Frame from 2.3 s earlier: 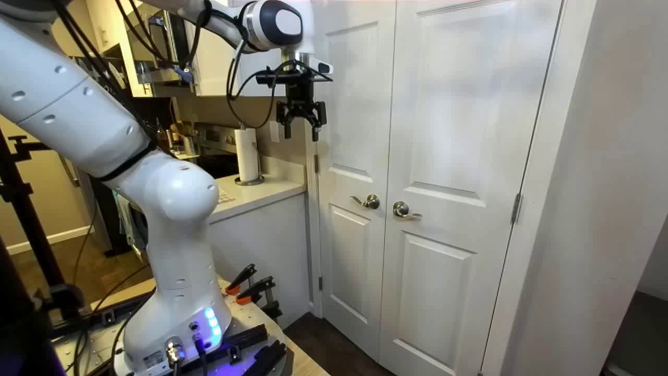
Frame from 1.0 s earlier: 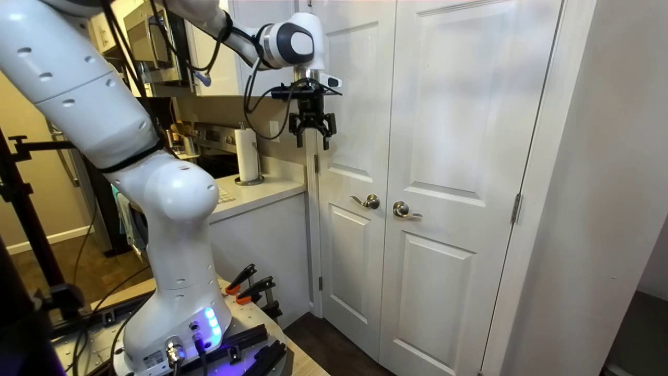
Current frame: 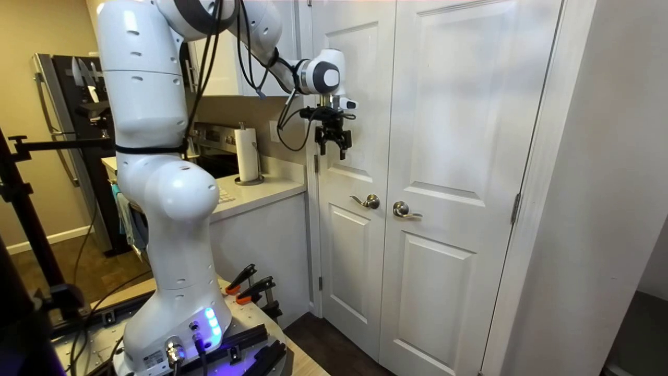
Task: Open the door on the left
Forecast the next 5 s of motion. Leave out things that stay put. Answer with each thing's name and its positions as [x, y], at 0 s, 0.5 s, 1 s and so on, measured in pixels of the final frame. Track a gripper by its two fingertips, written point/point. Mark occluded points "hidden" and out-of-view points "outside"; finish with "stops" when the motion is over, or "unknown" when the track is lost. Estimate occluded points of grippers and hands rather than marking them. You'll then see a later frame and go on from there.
gripper: [342, 160]/[324, 156] [341, 160]/[323, 156] [343, 162]/[326, 158] [348, 172]/[334, 166] [340, 172]/[334, 165] [330, 179]/[332, 171] [339, 188]/[341, 181] [352, 201]/[354, 193] [361, 205]/[361, 198] stops

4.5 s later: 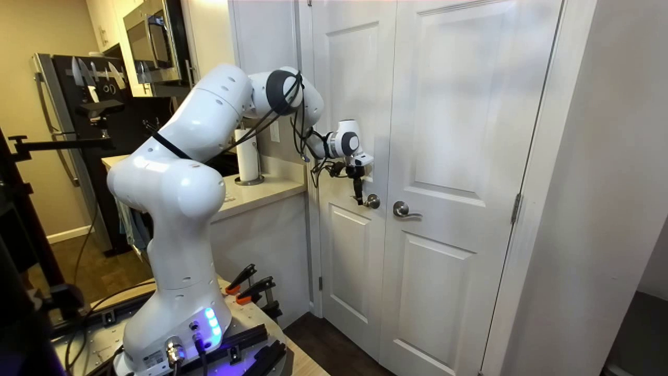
gripper: [361, 205]/[361, 198] [360, 205]/[360, 198] [350, 204]/[350, 197] [336, 202]/[336, 195] [347, 203]/[349, 196] [353, 212]/[356, 204] [354, 214]/[357, 206] [352, 209]/[356, 202] [350, 187]/[353, 180] [346, 192]/[349, 185] [345, 196]/[348, 189]

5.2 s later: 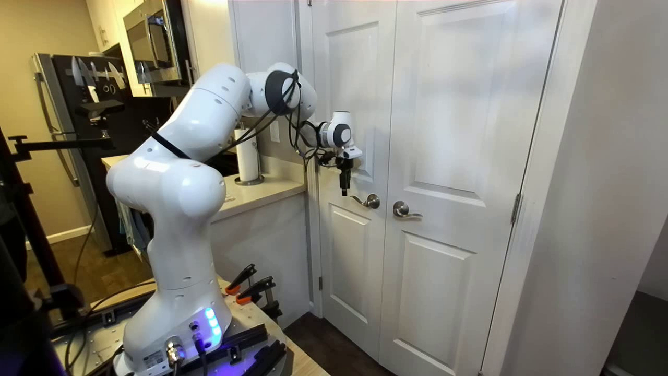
white panel door: [354, 165] [354, 165] [352, 166] [351, 166] [350, 167] [346, 168] [343, 169] stops
gripper: [345, 196]/[348, 189] [345, 197]/[350, 190] [345, 207]/[354, 199] [342, 211]/[354, 203] [334, 211]/[349, 205] [327, 212]/[344, 205] [320, 211]/[338, 206] [313, 211]/[331, 206] [316, 201]/[333, 194] [315, 195]/[331, 186] [294, 196]/[308, 188]

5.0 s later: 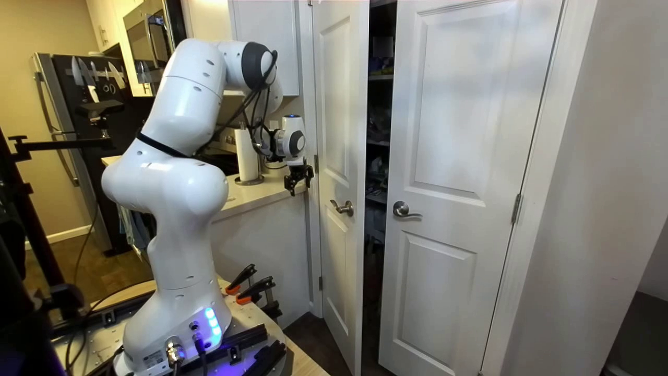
gripper: [294, 196]/[308, 188] [280, 202]/[296, 195] [282, 214]/[301, 207] [298, 223]/[319, 217] [319, 225]/[343, 223] [331, 225]/[354, 228] [349, 233]/[368, 240] [357, 235]/[373, 244] [366, 233]/[379, 244] [370, 222]/[383, 231] [371, 220]/[385, 229]

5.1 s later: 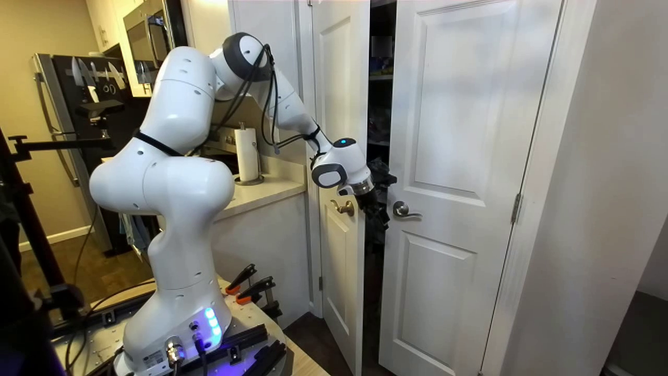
gripper: [371, 220]/[385, 229] [374, 221]/[384, 234] [385, 218]/[387, 236] [382, 215]/[381, 234] [375, 215]/[374, 234] [372, 216]/[371, 236] [366, 216]/[367, 236] [359, 222]/[363, 242] [356, 224]/[360, 244] [347, 229]/[353, 249] [347, 234]/[353, 254]

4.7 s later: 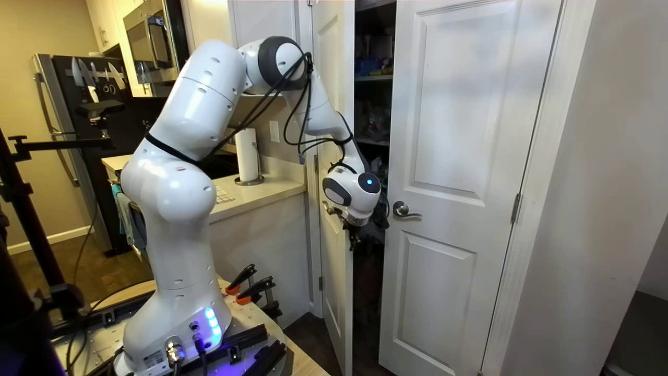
white panel door: [335, 172] [335, 172] [335, 172] [335, 172] [335, 172] [333, 173] [330, 173] [325, 174] [317, 174] [310, 174] [305, 174]
gripper: [345, 230]/[351, 250] [355, 235]/[358, 256] [375, 226]/[373, 248] [380, 211]/[378, 232] [364, 203]/[366, 223] [350, 208]/[357, 226] [346, 215]/[356, 233] [336, 220]/[348, 238] [319, 222]/[331, 240] [303, 221]/[316, 239] [290, 213]/[301, 232]

